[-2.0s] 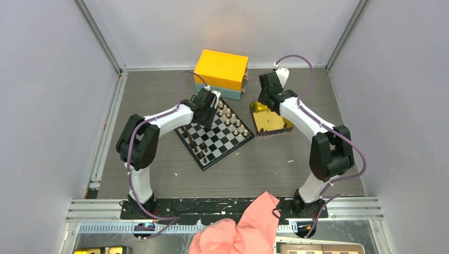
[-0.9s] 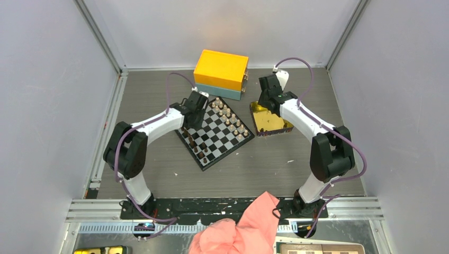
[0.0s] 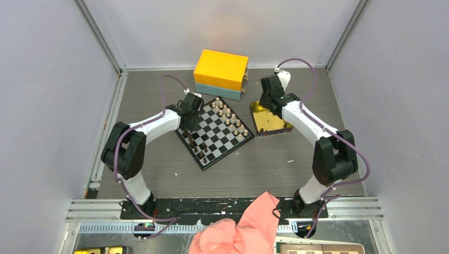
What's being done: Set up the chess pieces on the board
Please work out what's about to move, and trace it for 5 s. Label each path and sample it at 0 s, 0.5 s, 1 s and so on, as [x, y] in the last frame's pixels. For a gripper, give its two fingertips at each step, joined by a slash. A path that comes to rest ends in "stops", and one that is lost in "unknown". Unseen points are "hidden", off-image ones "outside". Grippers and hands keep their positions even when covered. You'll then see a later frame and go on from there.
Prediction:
gold tin tray: [272, 118] [272, 118] [272, 118] [272, 118] [272, 118] [273, 116] [276, 112] [279, 108] stops
robot's left gripper: [190, 127]/[193, 128] [189, 127]/[194, 128] [193, 105]/[205, 107] [199, 105]/[212, 108] [200, 106]/[212, 108] [199, 109]/[211, 111] [198, 108]/[210, 111] [198, 109]/[210, 112] [198, 111]/[210, 114] stops
robot's right gripper: [265, 101]/[272, 103] [266, 102]/[272, 104] [271, 107]/[278, 109] [260, 114]/[267, 115] [252, 115]/[259, 116] [252, 120]/[255, 121] [254, 112]/[254, 112] [265, 100]/[265, 100] [270, 95]/[270, 95] [275, 97]/[275, 99] [275, 85]/[280, 91]

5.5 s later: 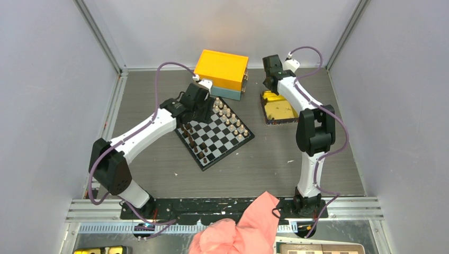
robot's left gripper: [197, 114]/[208, 117] [196, 115]/[207, 118] [195, 114]/[207, 117] [195, 114]/[207, 117] [196, 115]/[207, 118] [196, 116]/[208, 120] [196, 115]/[207, 118] [181, 113]/[195, 115] [164, 117]/[186, 119] [154, 123]/[178, 123] [150, 126]/[174, 126]
robot's right gripper: [272, 85]/[278, 90] [270, 96]/[274, 98] [267, 100]/[270, 102] [265, 99]/[269, 101] [266, 98]/[269, 101] [267, 100]/[268, 101] [268, 99]/[269, 100] [260, 91]/[261, 91] [222, 111]/[224, 111] [201, 123]/[203, 122] [196, 131]/[197, 130]

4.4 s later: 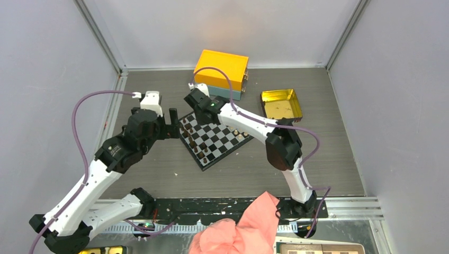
robot's left gripper: [155, 122]/[179, 123] [150, 126]/[174, 126] [149, 126]/[174, 126] [149, 126]/[174, 126] [151, 126]/[175, 126] [152, 125]/[176, 126] [154, 124]/[178, 124] [156, 120]/[180, 121] [159, 109]/[183, 111] [165, 108]/[188, 110] [167, 106]/[190, 108]
robot's right gripper: [203, 120]/[204, 120] [196, 130]/[197, 129] [196, 134]/[197, 133] [193, 134]/[195, 133] [196, 134]/[197, 133] [195, 133]/[196, 133] [195, 135]/[198, 134] [194, 132]/[199, 130] [211, 107]/[216, 106] [260, 91]/[265, 92] [268, 91]/[273, 94]

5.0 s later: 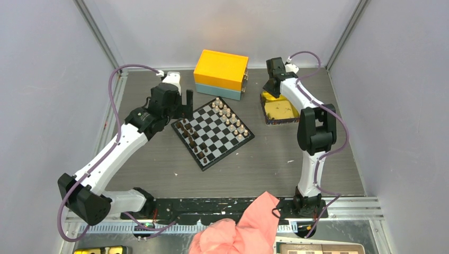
dark chess piece: hidden hidden hidden hidden hidden hidden [260, 102] [249, 100] hidden hidden [199, 140]
robot's left gripper: [167, 106]/[190, 108] [167, 107]/[190, 108] [167, 107]/[190, 109] [167, 107]/[190, 109] [168, 108]/[191, 109] [169, 108]/[191, 109] [167, 109]/[190, 109] [159, 115]/[181, 113] [147, 126]/[170, 123] stops
robot's right gripper: [268, 91]/[272, 94] [265, 99]/[268, 102] [263, 101]/[267, 104] [261, 102]/[264, 105] [259, 105]/[261, 106] [260, 106]/[261, 107] [265, 99]/[266, 100] [243, 100]/[245, 101] [207, 127]/[209, 127] [201, 136]/[203, 135] [199, 137]/[200, 136]

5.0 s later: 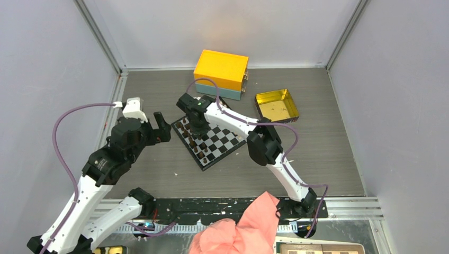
robot's left gripper: [147, 128]/[170, 125] [148, 127]/[171, 124] [148, 128]/[171, 125] [149, 128]/[172, 126] [150, 124]/[173, 122] [165, 113]/[188, 112] [170, 111]/[192, 111] [172, 111]/[194, 111] [174, 110]/[196, 111] stops
robot's right gripper: [198, 137]/[200, 136] [198, 138]/[200, 138] [197, 140]/[199, 139] [196, 140]/[200, 139] [198, 130]/[203, 129] [240, 102]/[244, 102] [255, 110]/[259, 109] [258, 111]/[262, 111] [261, 113]/[262, 113] [260, 104]/[260, 104] [268, 94]/[268, 94]

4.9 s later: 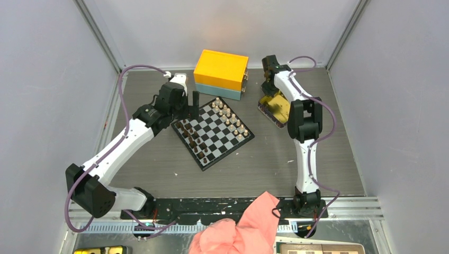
robot's left gripper: [176, 109]/[198, 110] [176, 108]/[198, 109] [176, 109]/[198, 110] [176, 112]/[197, 112] [172, 117]/[194, 117] stops
robot's right gripper: [267, 96]/[267, 96] [274, 94]/[274, 94] [277, 87]/[277, 94] [273, 81]/[277, 88] [274, 101]/[277, 103] [268, 99]/[272, 101] [268, 99]/[272, 101] [268, 98]/[272, 101] [267, 96]/[270, 99] stops

